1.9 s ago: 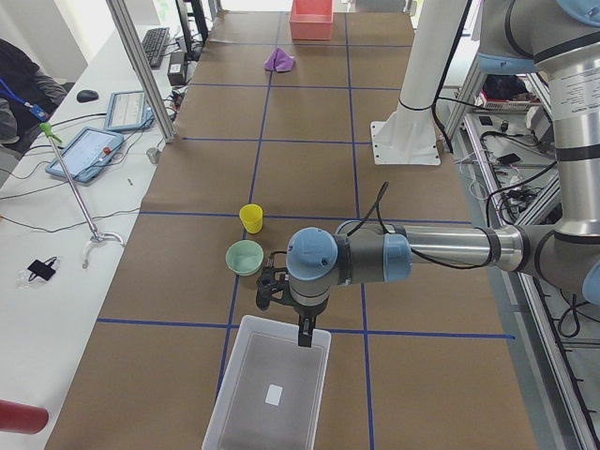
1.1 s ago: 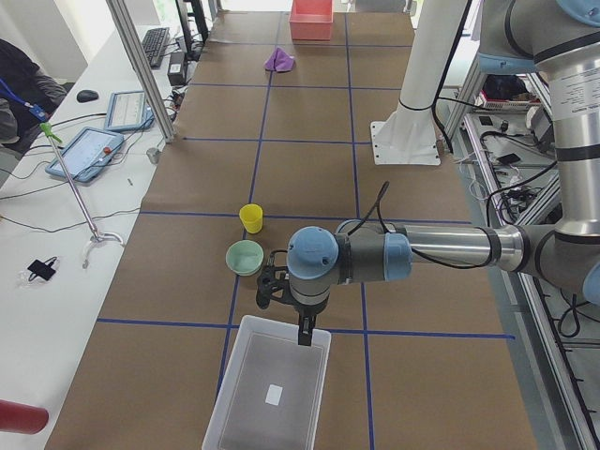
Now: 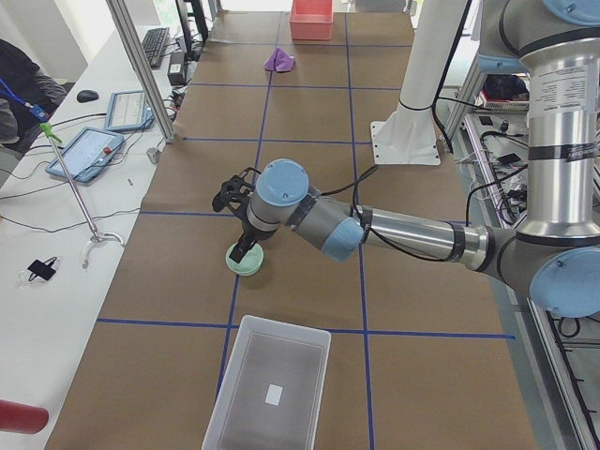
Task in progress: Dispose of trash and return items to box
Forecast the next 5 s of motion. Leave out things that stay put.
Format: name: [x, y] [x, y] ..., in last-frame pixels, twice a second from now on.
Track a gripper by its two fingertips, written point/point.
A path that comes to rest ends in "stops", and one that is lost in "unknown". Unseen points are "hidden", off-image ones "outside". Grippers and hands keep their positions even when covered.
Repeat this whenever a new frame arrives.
yellow cup: hidden hidden [251, 218] [252, 219] [253, 217] [251, 217] [244, 241] [251, 304] [271, 367] hidden hidden
left gripper (near arm): [234, 262]/[236, 256] [239, 245]/[241, 239] [244, 228]/[246, 221] [241, 225]/[243, 220] [239, 225]/[242, 220] [236, 228]/[239, 224] [220, 253]/[223, 250] [218, 316]/[221, 312] [235, 385]/[239, 380] [243, 387]/[246, 382] [250, 386]/[252, 381]

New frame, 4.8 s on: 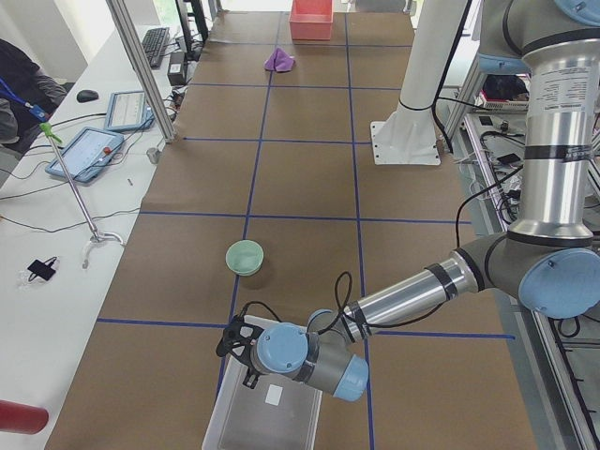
pale green bowl: [245, 257] [245, 257] [245, 257] hidden [245, 257] [245, 257] [245, 257] [245, 253] [238, 262] [227, 284] [234, 337]
left gripper (near arm): [248, 387]/[250, 382] [252, 384]/[254, 378] [254, 379]/[256, 371] [231, 334]/[233, 326] [223, 291]/[225, 284] [225, 273]/[227, 267] [228, 273]/[230, 267] [232, 272]/[234, 267] [221, 284]/[223, 280] [196, 307]/[200, 304] [194, 366]/[197, 362]

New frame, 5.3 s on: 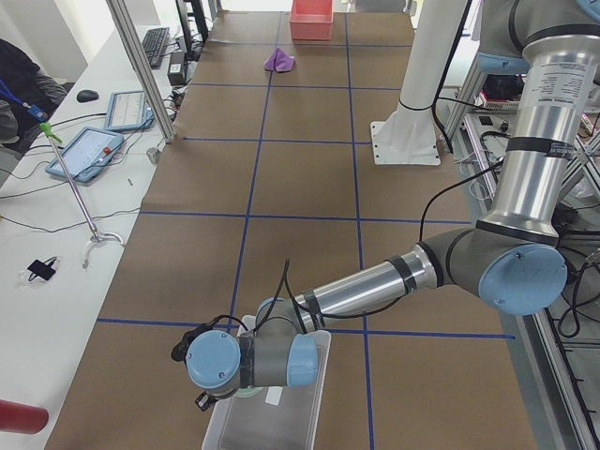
pale green bowl: [245, 375] [252, 391] [259, 406] [267, 422] stops
left gripper (near arm): [200, 408]/[203, 404] outside outside outside [197, 407]/[201, 399] [192, 363]/[195, 355] [246, 342]/[247, 335] [271, 332]/[272, 325] [281, 328]/[282, 322] stops

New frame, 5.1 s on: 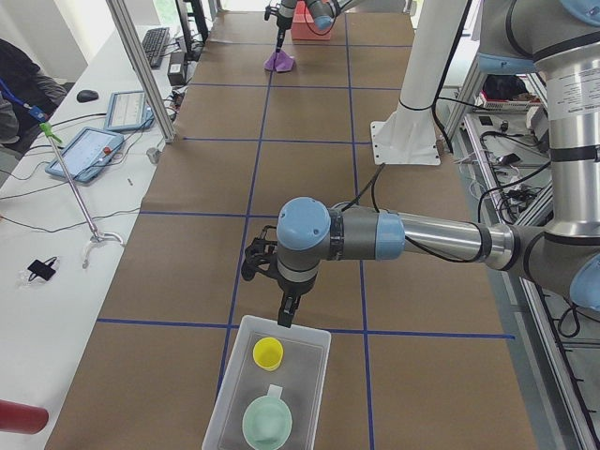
crumpled purple cloth: [279, 61] [277, 56] [278, 45] [285, 19] [303, 5] [315, 5] [317, 10] [318, 14] stops
left gripper (near arm): [284, 327]/[285, 321] [285, 328]/[286, 321] [288, 330]/[289, 323] [294, 335]/[295, 328] [296, 336]/[297, 328] [295, 335]/[296, 328] [295, 335]/[295, 327] [295, 335]/[296, 328] [296, 337]/[297, 330] stops
right gripper (far arm): [277, 53]/[278, 50] [277, 44]/[278, 42] [277, 38]/[278, 37] outside outside outside outside outside outside [293, 6]/[294, 4] [299, 13]/[300, 10]

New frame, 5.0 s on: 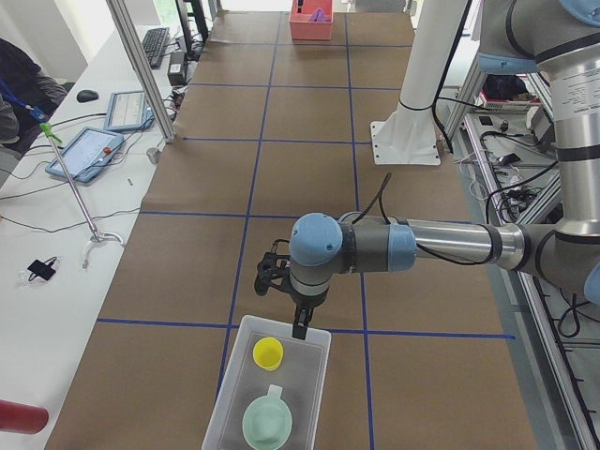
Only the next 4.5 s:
left gripper (near arm): [299, 338]/[300, 332] [300, 339]/[301, 333] [300, 340]/[301, 333] [301, 342]/[302, 334] [302, 343]/[303, 335] [302, 344]/[303, 337] [303, 347]/[304, 339] [304, 349]/[305, 342] [306, 354]/[307, 347] [307, 358]/[308, 351]
right gripper (far arm): [299, 13]/[300, 10] [304, 11]/[305, 8] [309, 8]/[310, 6] [313, 6]/[314, 4] stops

